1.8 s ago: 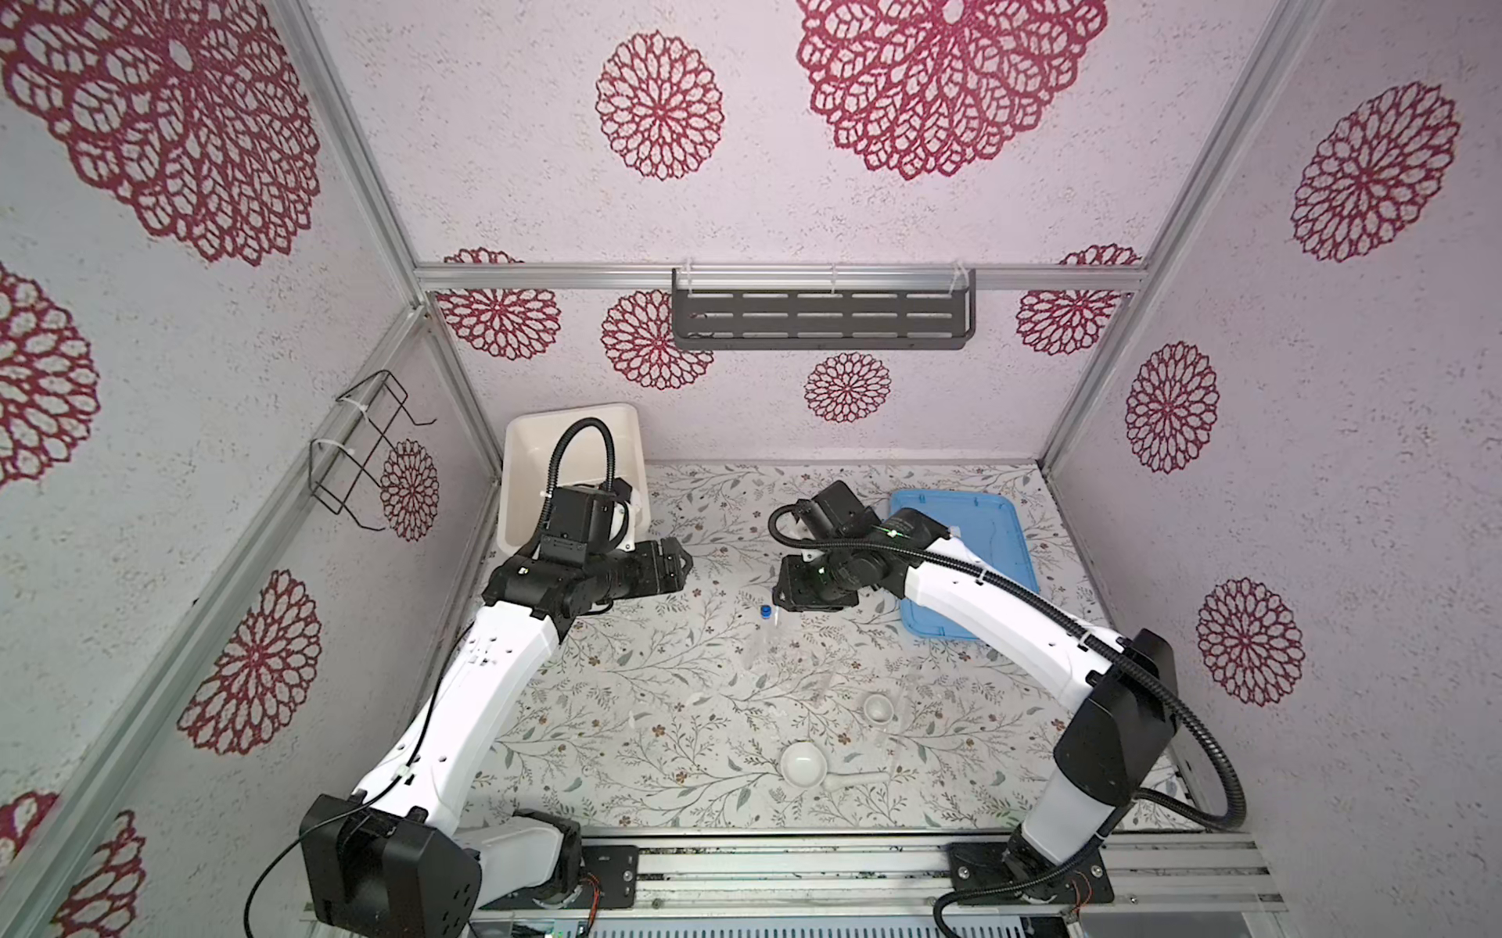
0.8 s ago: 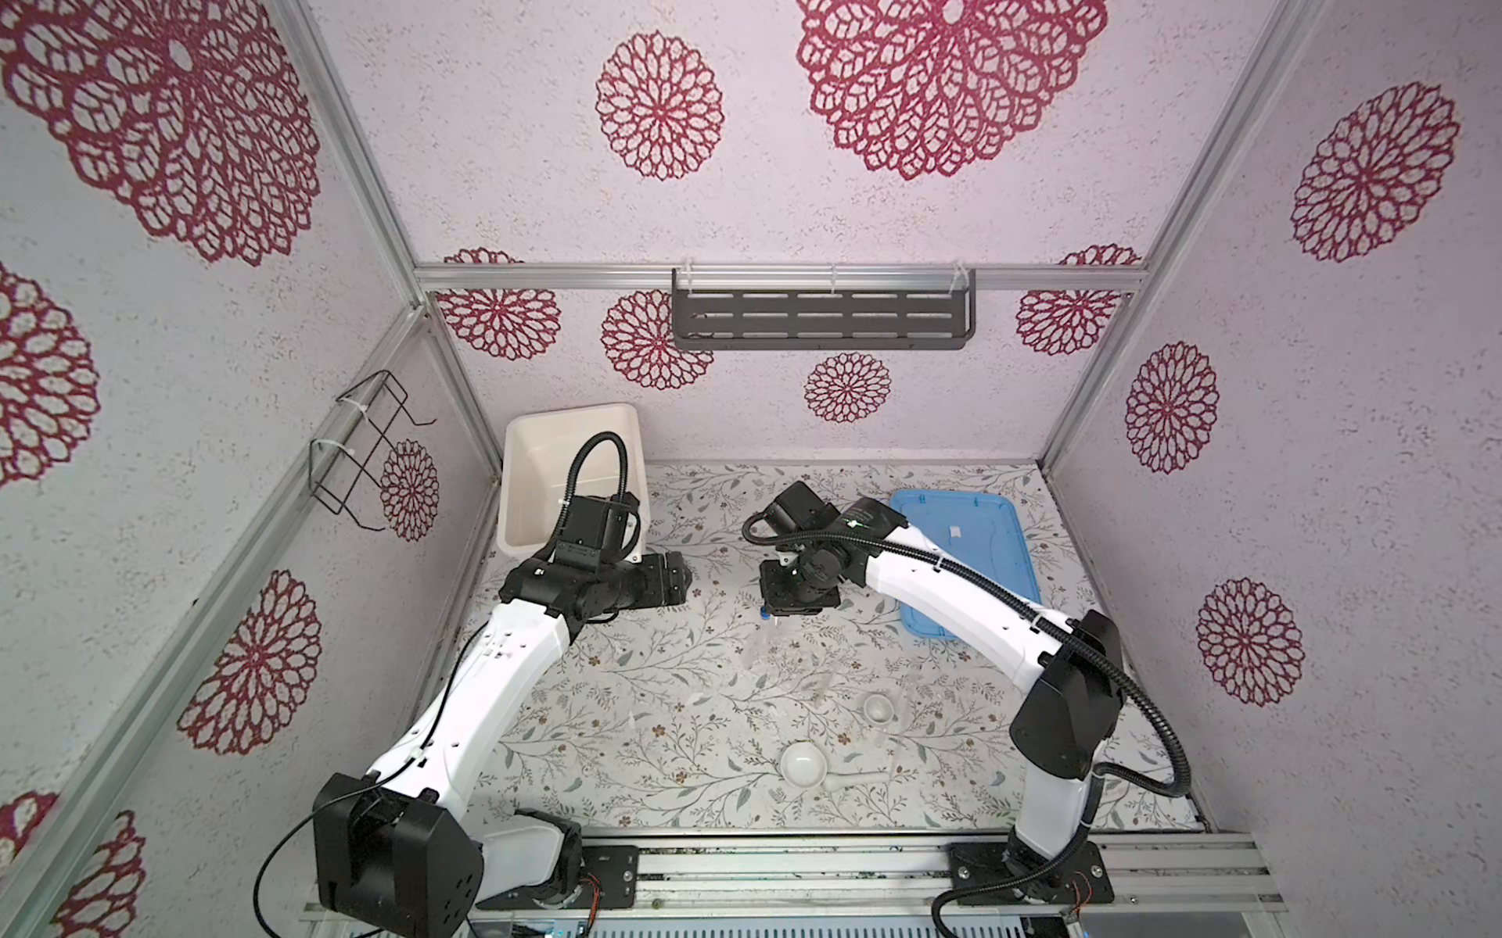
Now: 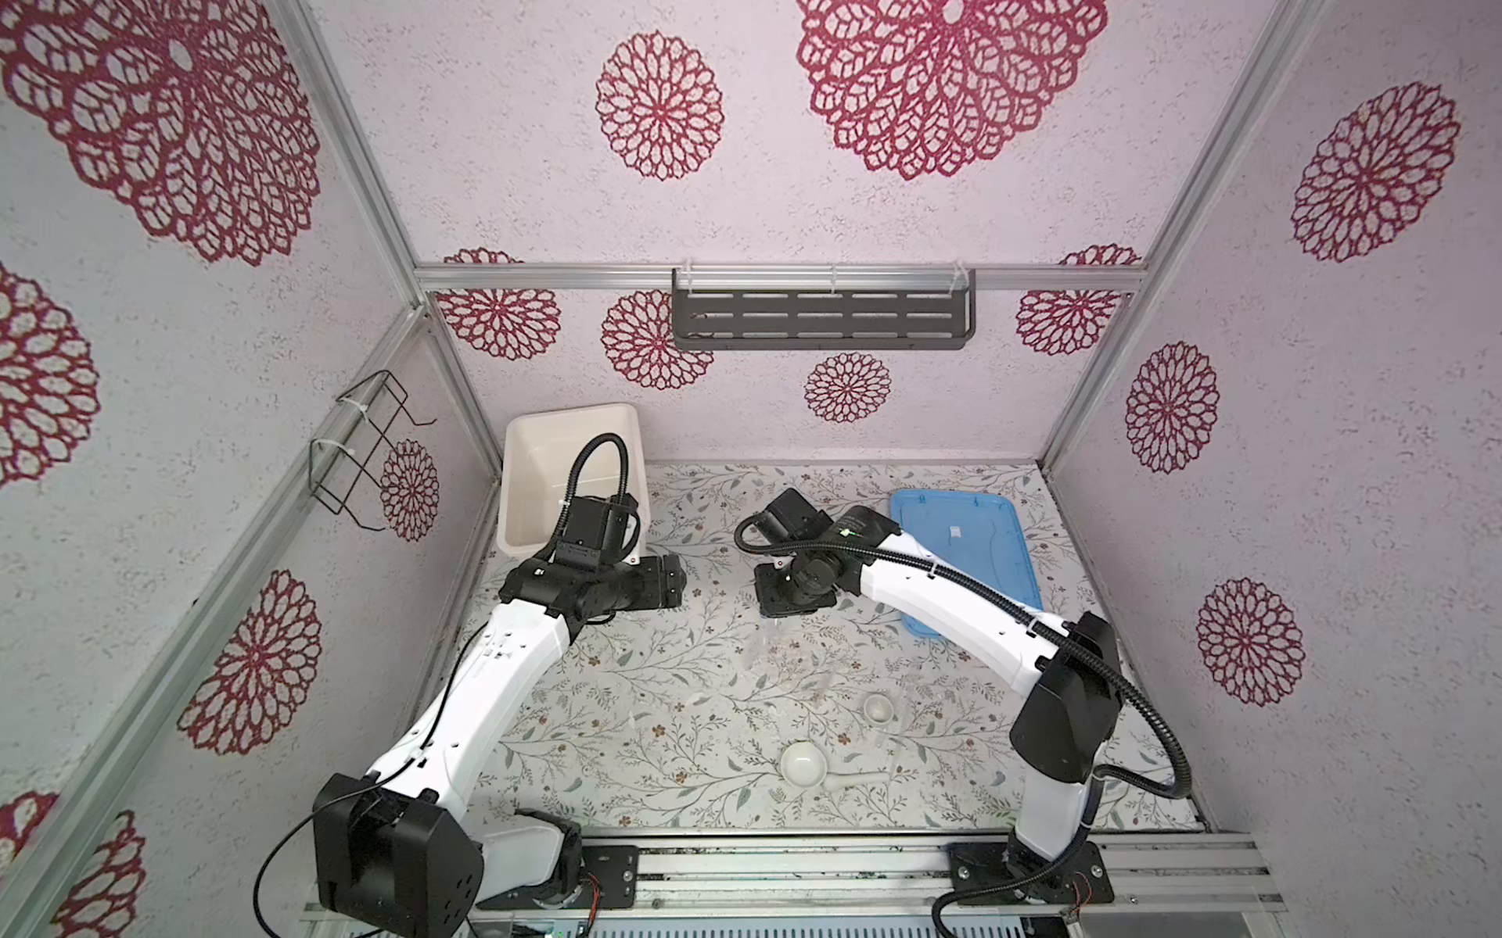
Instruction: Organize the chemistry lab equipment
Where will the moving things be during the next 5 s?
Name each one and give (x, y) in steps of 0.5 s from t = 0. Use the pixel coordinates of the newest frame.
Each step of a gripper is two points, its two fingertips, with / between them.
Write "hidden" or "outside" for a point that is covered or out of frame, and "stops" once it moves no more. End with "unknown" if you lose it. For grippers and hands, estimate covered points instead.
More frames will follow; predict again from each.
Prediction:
robot's right gripper: (766, 605)/(778, 604) (768, 605)/(779, 604) (765, 605)/(777, 603) (765, 606)/(776, 604) (762, 603)/(777, 600) (767, 602)/(787, 598) (793, 609)/(827, 594) (823, 675)/(861, 625) (819, 703)/(847, 654) (815, 713)/(841, 665) (810, 705)/(831, 667)

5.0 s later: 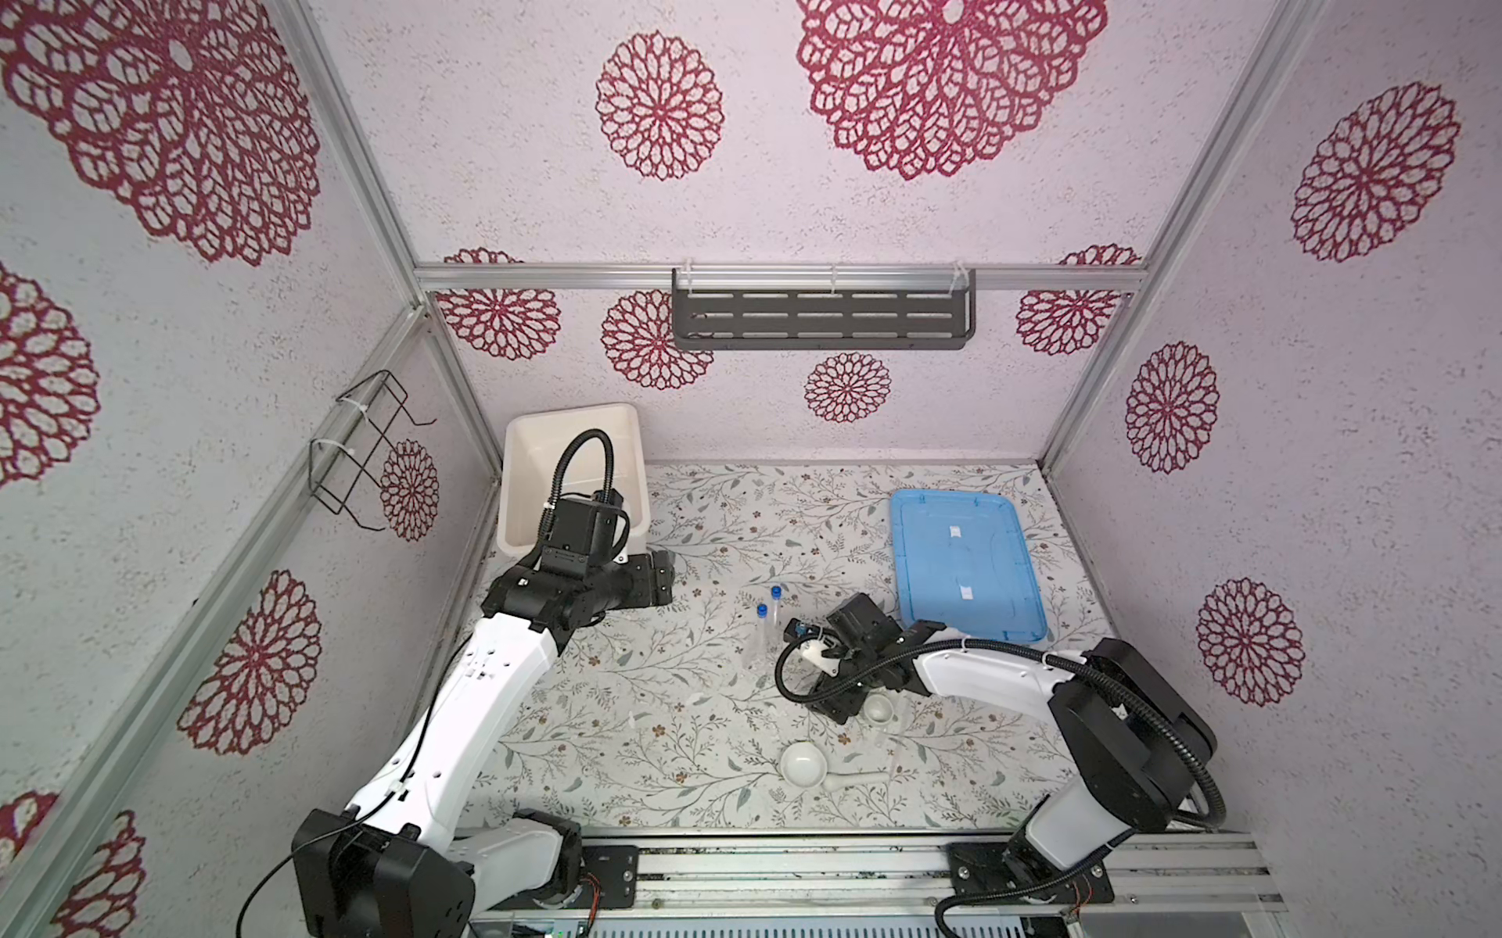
clear test tube rack: (814, 635) (791, 643) (712, 656) (632, 679) (585, 715) (568, 734) stops
blue-capped test tube: (763, 631) (737, 638) (659, 651) (583, 673) (536, 708) (517, 727) stops
blue-capped test tube: (777, 610) (749, 617) (668, 627) (589, 646) (541, 679) (523, 696) (519, 703) (519, 703) (519, 703) hidden hidden
robot's left gripper: (615, 578)/(671, 573) (574, 560)/(635, 548) (543, 541)/(606, 521) (519, 520)/(584, 495) (522, 515)/(586, 491) (523, 515)/(586, 490) (522, 516)/(586, 489) (526, 525)/(584, 495) (562, 536)/(614, 504) (599, 533)/(656, 519) (628, 515)/(661, 511)
robot's right gripper: (810, 706)/(831, 668) (789, 710)/(806, 670) (718, 704)/(728, 661) (645, 714)/(653, 669) (604, 753)/(608, 705) (597, 770)/(600, 717) (596, 779)/(600, 715) (646, 699)/(668, 637) (784, 639)/(836, 602) (847, 644)/(902, 635) (835, 659)/(884, 655)

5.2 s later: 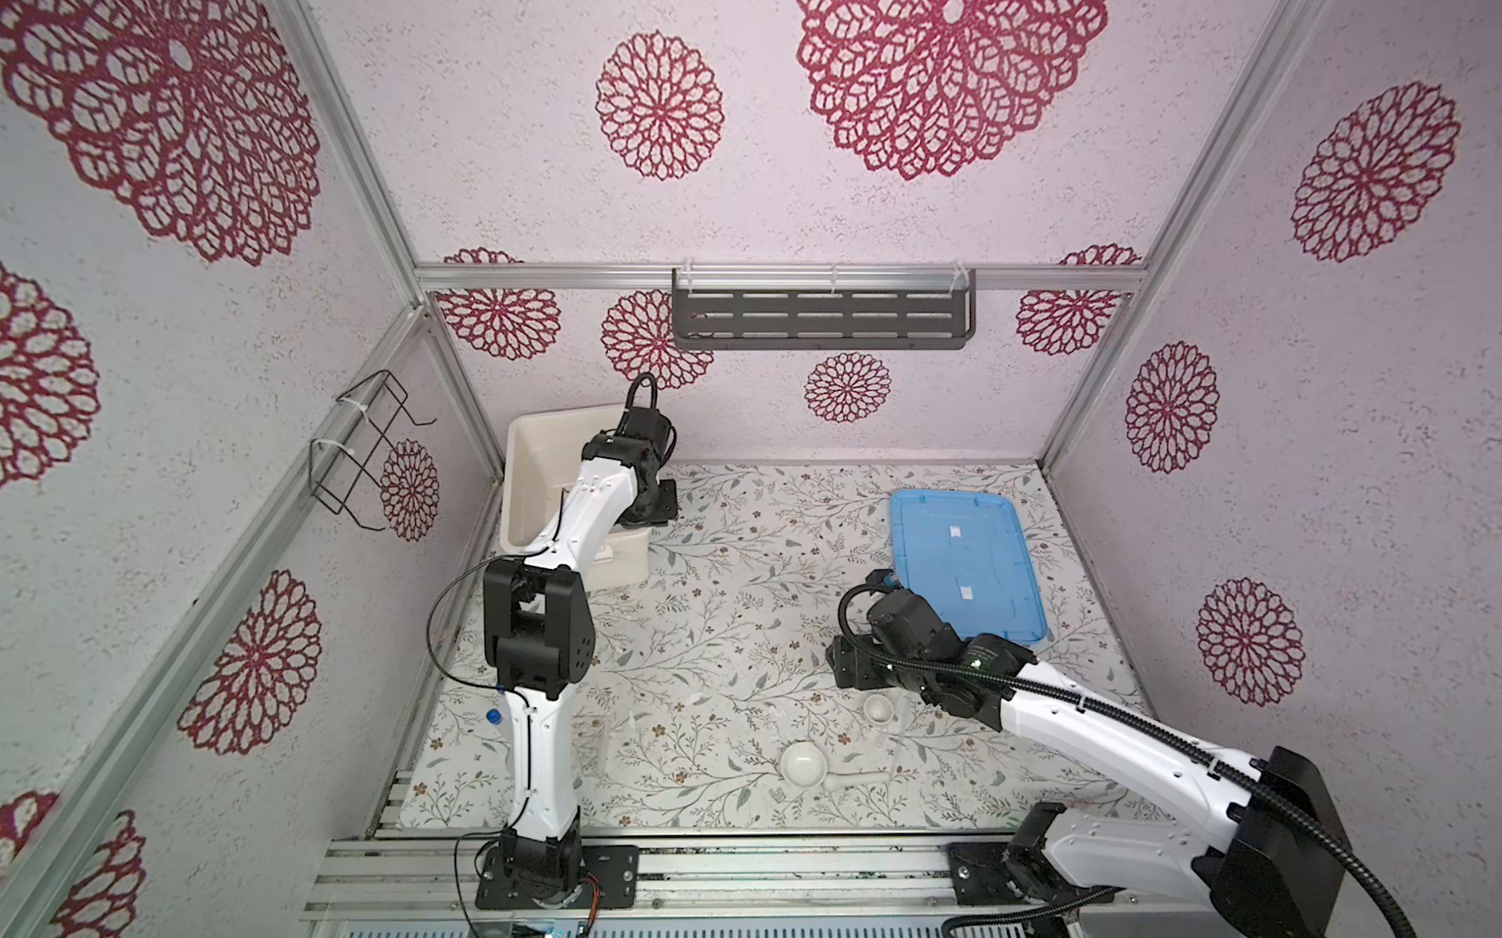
white plastic bin: (577, 495) (623, 507) (706, 523) (752, 527) (760, 528) (760, 528) (768, 529) (774, 530) (774, 530) (780, 539) (788, 553)
small white crucible: (878, 706) (878, 706) (878, 706) (878, 706) (878, 706) hidden hidden hidden (866, 553) (862, 553) (852, 557)
robot's left gripper: (646, 521)/(660, 520) (688, 538)/(701, 537) (770, 554)/(783, 553) (828, 549)/(851, 544) (773, 509)/(812, 502) (677, 532)/(724, 522) (691, 549)/(726, 546) (697, 562)/(718, 563) (687, 555)/(721, 558) (700, 554)/(713, 554) (707, 557)/(716, 558)
robot's right gripper: (828, 654)/(877, 651) (842, 657)/(894, 658) (879, 662)/(932, 676) (893, 695)/(928, 707) (886, 705)/(907, 713) (885, 711)/(891, 713) (887, 688)/(891, 689) (905, 586)/(909, 587) (881, 556)/(885, 556) (875, 559)/(879, 559) (867, 558)/(871, 558)

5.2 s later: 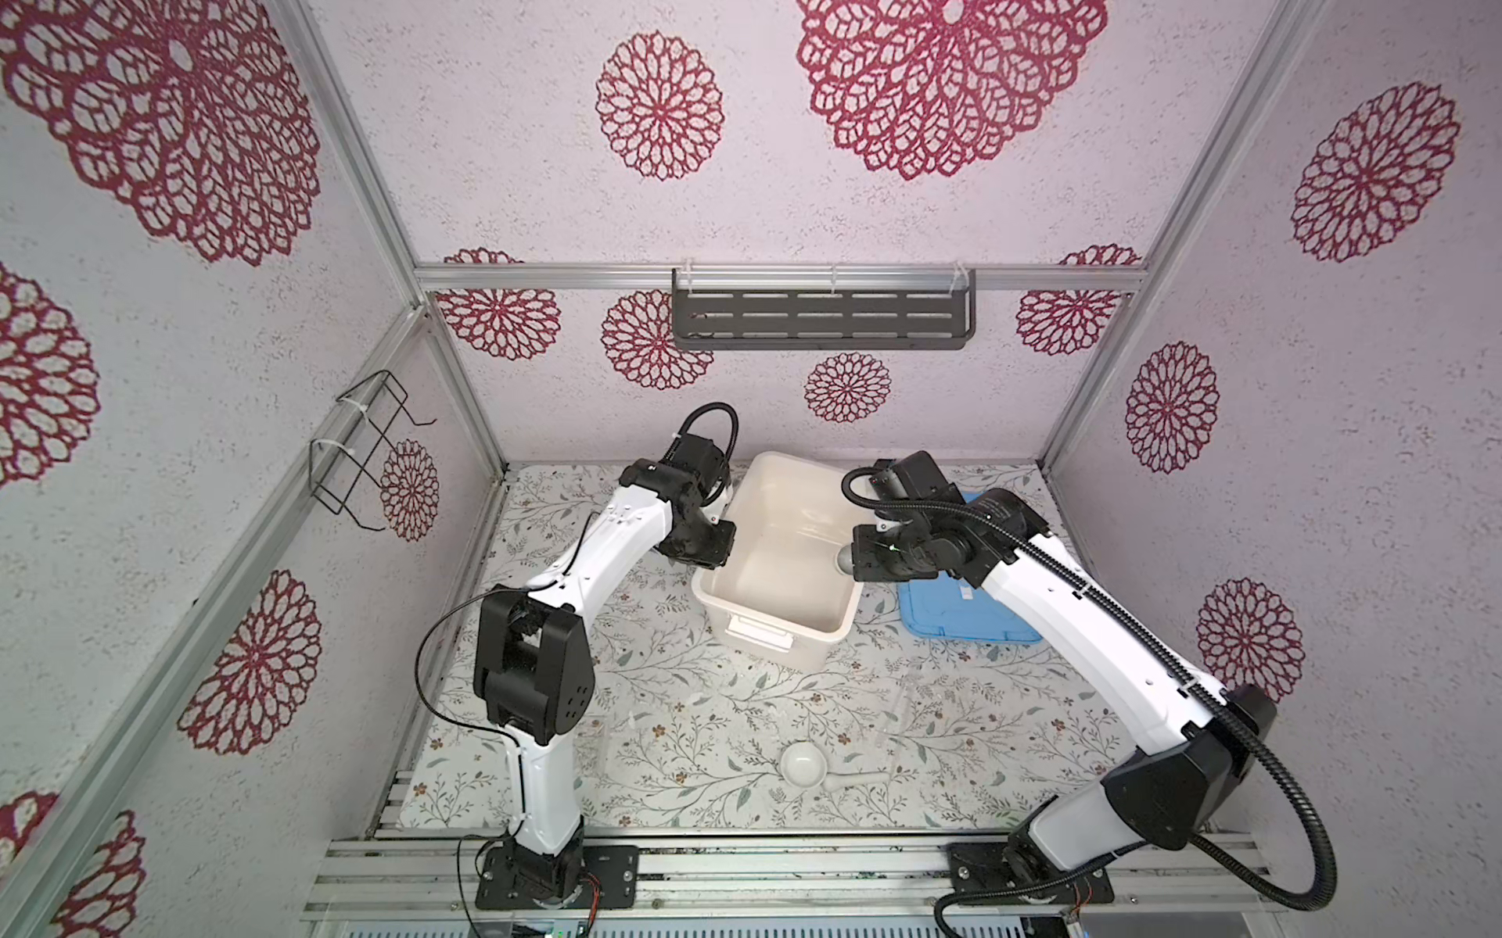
small white crucible: (847, 558) (810, 584) (803, 596) hidden hidden (817, 626) hidden (817, 626) stops
robot's left gripper: (714, 561)/(722, 563) (712, 552)/(736, 560) (664, 515)/(694, 515) (639, 531)/(670, 526) (630, 530)/(664, 524) (605, 537)/(647, 530) (565, 544)/(616, 532) (556, 547)/(607, 534) stops
robot's right gripper: (861, 560)/(865, 560) (823, 582)/(826, 581) (815, 596)/(818, 594) (821, 622)/(823, 620) (817, 621)/(826, 609) (816, 561)/(832, 545) (769, 716)/(792, 648) (796, 806)/(800, 736) (804, 802)/(810, 735) stops

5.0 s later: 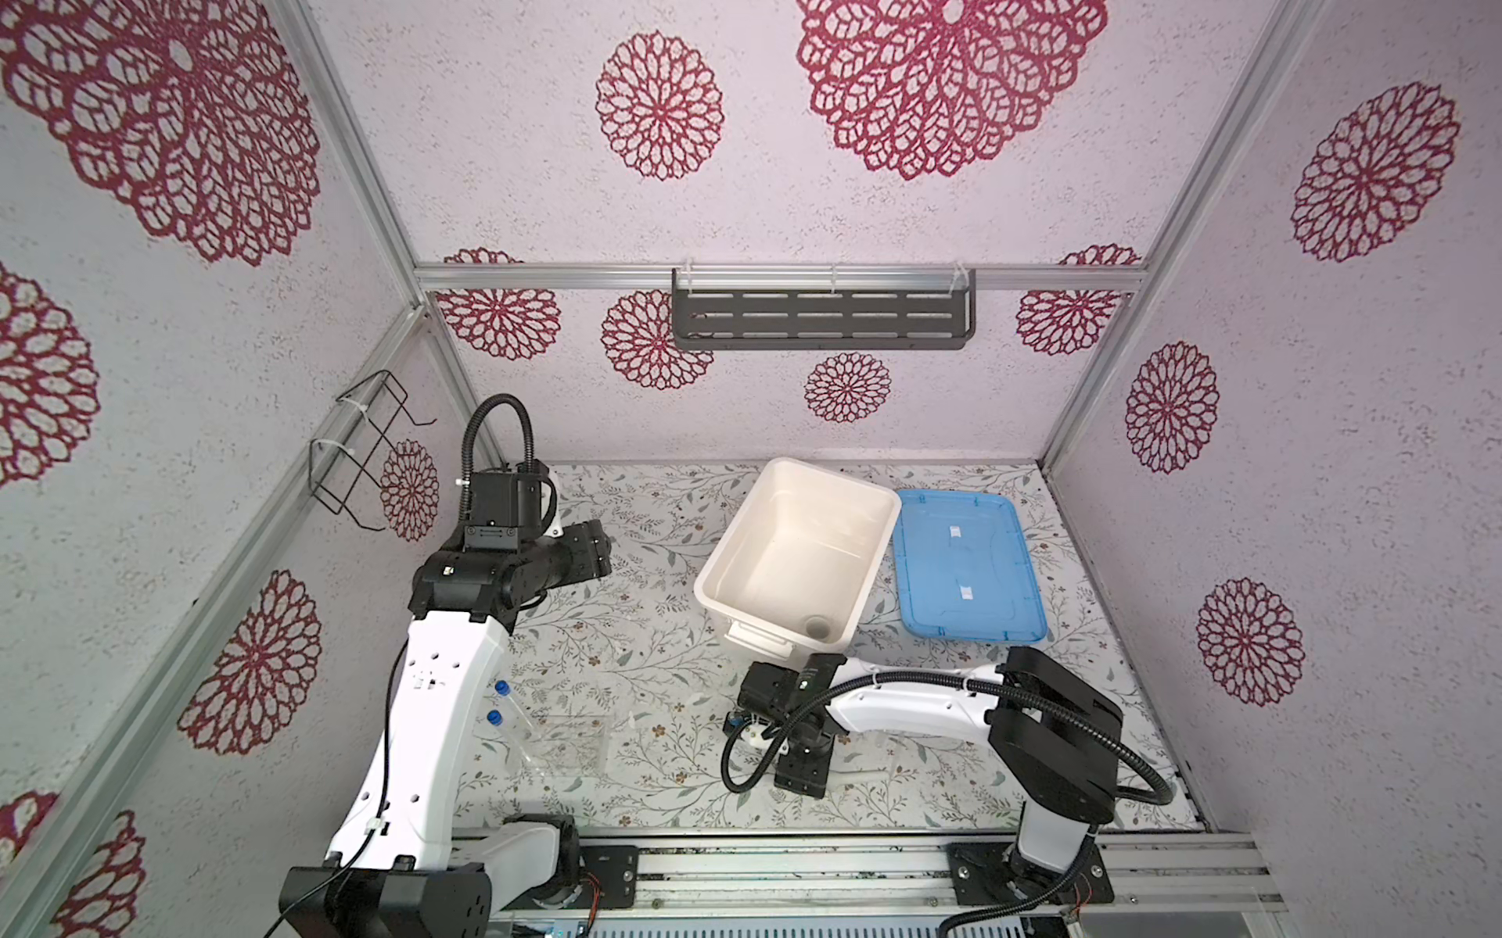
robot's left gripper: (559, 556)/(609, 544) (558, 556)/(608, 544) (558, 556)/(608, 544) (564, 556)/(612, 544) (568, 555)/(616, 543) (573, 554)/(620, 542) (574, 554)/(621, 542) (571, 549)/(618, 537) (563, 558)/(611, 545) (541, 568)/(595, 553) (495, 516)/(571, 498)
robot's right gripper: (798, 791)/(808, 745) (782, 776)/(794, 731) (735, 692)/(756, 650) (770, 577)/(800, 550) (814, 572)/(843, 549) (824, 590)/(844, 561) (829, 614)/(848, 582) (822, 607)/(846, 568) (811, 568)/(842, 528) (805, 546)/(848, 513) (889, 665)/(925, 608)

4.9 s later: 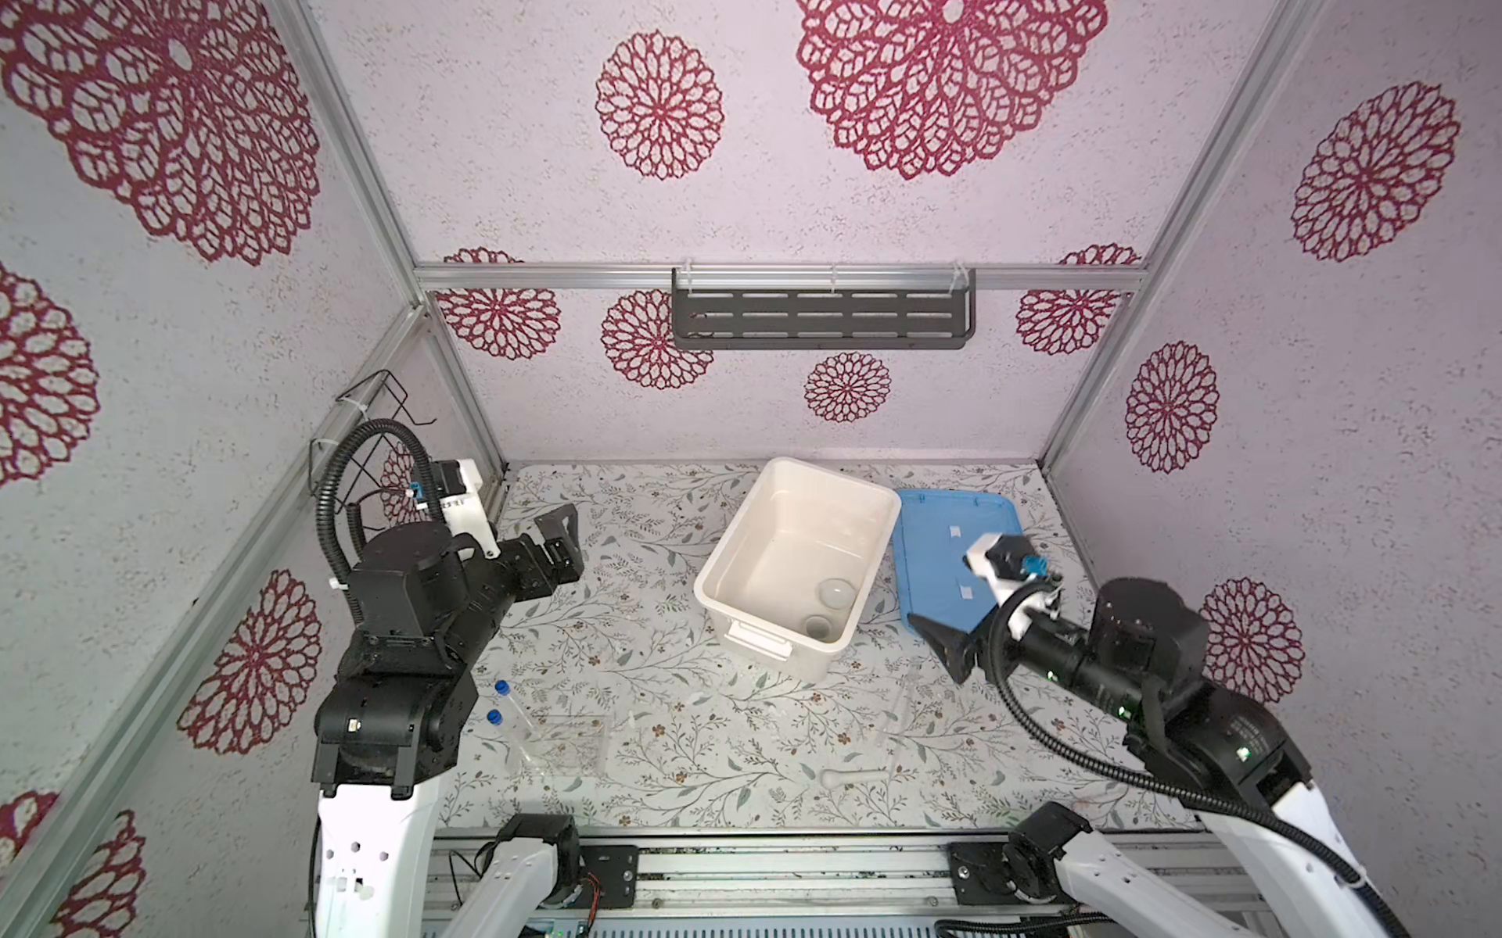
robot's left gripper: (496, 526)/(573, 508) (516, 509)/(588, 493) (529, 537)/(597, 523) (529, 549)/(597, 535) (532, 557)/(599, 542) (531, 560)/(599, 545) (542, 560)/(608, 545) (583, 553)/(641, 539) (586, 566)/(646, 551) stops
robot's right gripper: (901, 616)/(952, 563) (875, 764)/(878, 712) (847, 803)/(840, 755) (840, 798)/(831, 759) (832, 798)/(825, 776) (837, 797)/(833, 779) (815, 764)/(814, 747) (766, 627)/(773, 611) (777, 525)/(791, 519) (775, 534)/(789, 538) (789, 531)/(801, 536)

